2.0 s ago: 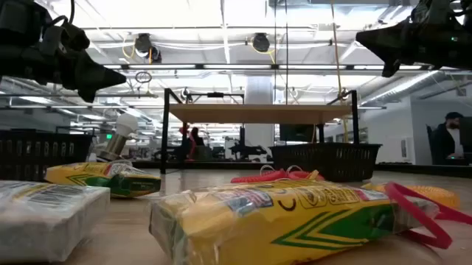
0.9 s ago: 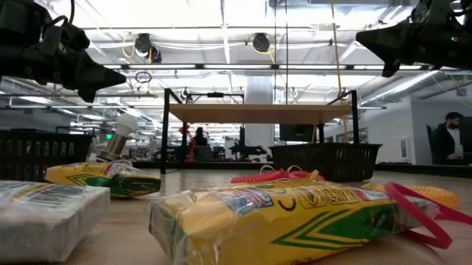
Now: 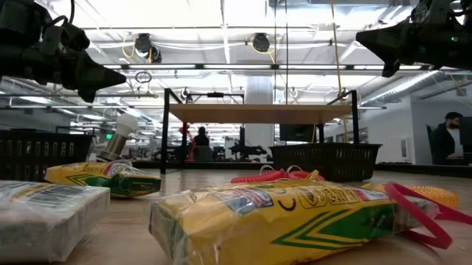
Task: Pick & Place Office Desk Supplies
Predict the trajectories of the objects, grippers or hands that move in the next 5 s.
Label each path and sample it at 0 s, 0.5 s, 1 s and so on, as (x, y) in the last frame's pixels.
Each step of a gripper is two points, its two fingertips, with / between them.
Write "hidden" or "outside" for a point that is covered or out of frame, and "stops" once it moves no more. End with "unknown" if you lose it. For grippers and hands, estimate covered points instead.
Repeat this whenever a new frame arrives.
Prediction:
tan rubber band: (181, 199) (181, 199) (181, 199) (181, 199) (181, 199) (181, 199) (181, 199) (181, 199) (181, 199) (181, 199) (178, 144)
robot's left gripper: (126, 79)/(126, 79) (126, 78)/(126, 78) (127, 74)/(127, 73) (131, 55)/(130, 55) (158, 35)/(158, 34) (188, 63)/(188, 62) (234, 103)/(234, 98) (228, 155)/(225, 147) (217, 172)/(216, 171) (214, 201)/(214, 205) (218, 187)/(218, 187)

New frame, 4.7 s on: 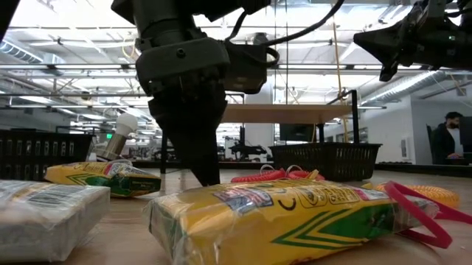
tan rubber band: (181, 199) (176, 107) (172, 16) (126, 52) (80, 88) (45, 122) (41, 123) (41, 122) hidden hidden hidden
robot's left gripper: (214, 203)/(214, 204) (235, 115)/(235, 115) outside outside (92, 56)/(92, 56) (62, 109)/(62, 109) (62, 113)/(62, 113) (53, 117)/(53, 116) (52, 121)/(49, 113) (88, 64)/(82, 53) outside
robot's right gripper: (358, 42)/(358, 42) (357, 43)/(357, 44) (357, 44)/(357, 45) (359, 35)/(359, 35) (360, 32)/(360, 32) (358, 38)/(358, 38) stops

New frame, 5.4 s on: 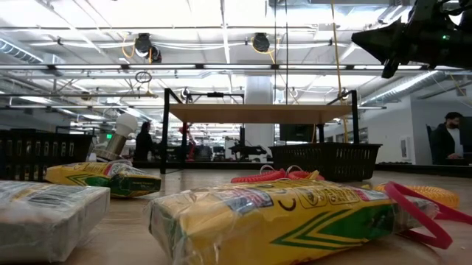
robot's left gripper: outside (121, 13)/(121, 13) (120, 51)/(120, 51) (120, 70)/(120, 70) (125, 75)/(124, 74) (127, 53)/(127, 52) (130, 74)/(130, 73) (131, 75)/(131, 74) (130, 74)/(130, 74) (130, 79)/(130, 78) (130, 79)/(130, 79)
robot's right gripper: (356, 40)/(356, 40) (357, 38)/(357, 38) (357, 38)/(357, 38) (356, 39)/(356, 39) (355, 45)/(355, 46) (344, 29)/(344, 29) (305, 20)/(304, 21) (286, 32)/(282, 38) (280, 80)/(277, 84) (297, 116)/(289, 115) (300, 142)/(291, 140)

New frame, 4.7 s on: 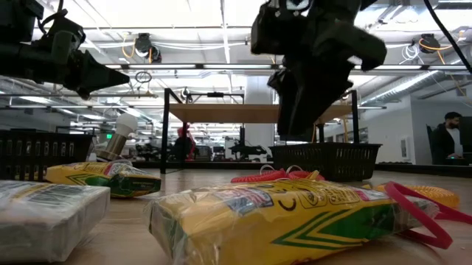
red coil keychain: (305, 177) (305, 177) (306, 177) (309, 174) (306, 123) (309, 40) (339, 14) (357, 16) (351, 28) (328, 33) (311, 63)
robot's right gripper: (297, 126)/(289, 126) (308, 145)/(300, 143) (317, 164)/(311, 161) (314, 162)/(312, 162) (307, 114)/(306, 115) (308, 1)/(307, 2) (345, 17)/(344, 18) (357, 31)/(356, 33) (355, 38)/(354, 39) (332, 23)/(332, 24) (314, 54)/(314, 54)

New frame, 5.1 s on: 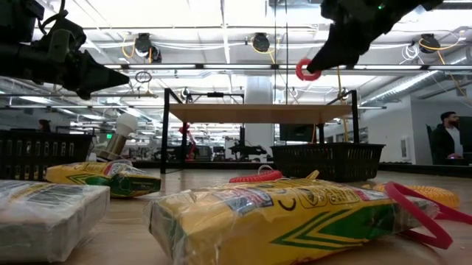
red coil keychain: (308, 70) (312, 103) (315, 137) (318, 152) (321, 162) (324, 170) stops
robot's right gripper: (314, 61)/(314, 62) (319, 100)/(319, 100) (322, 128)/(323, 128) (322, 130)/(322, 129) (320, 125)/(322, 124) (309, 71)/(311, 74) (315, 12)/(315, 13) (348, 37)/(348, 37) (354, 38)/(354, 38) (355, 43)/(355, 43) (349, 56)/(349, 56)

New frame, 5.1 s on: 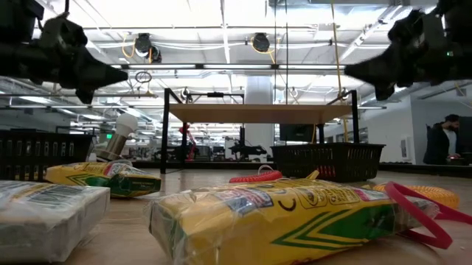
yellow coil keychain: (414, 197) (414, 197) (414, 197) (414, 197) (414, 197) (414, 197) (414, 197) (414, 197) (405, 196) (383, 193) (371, 191)
robot's left gripper: (128, 76)/(128, 75) (124, 43)/(123, 43) (131, 86)/(131, 86) (132, 83)/(132, 83) (133, 74)/(133, 73) (132, 80)/(132, 80) stops
robot's right gripper: (347, 61)/(347, 61) (331, 35)/(331, 35) (319, 47)/(319, 47) (304, 30)/(298, 45) (315, 17)/(294, 48) outside/(438, 103) outside/(423, 117) outside/(436, 157) outside/(449, 163) (392, 157)/(370, 151) (411, 111)/(394, 123)

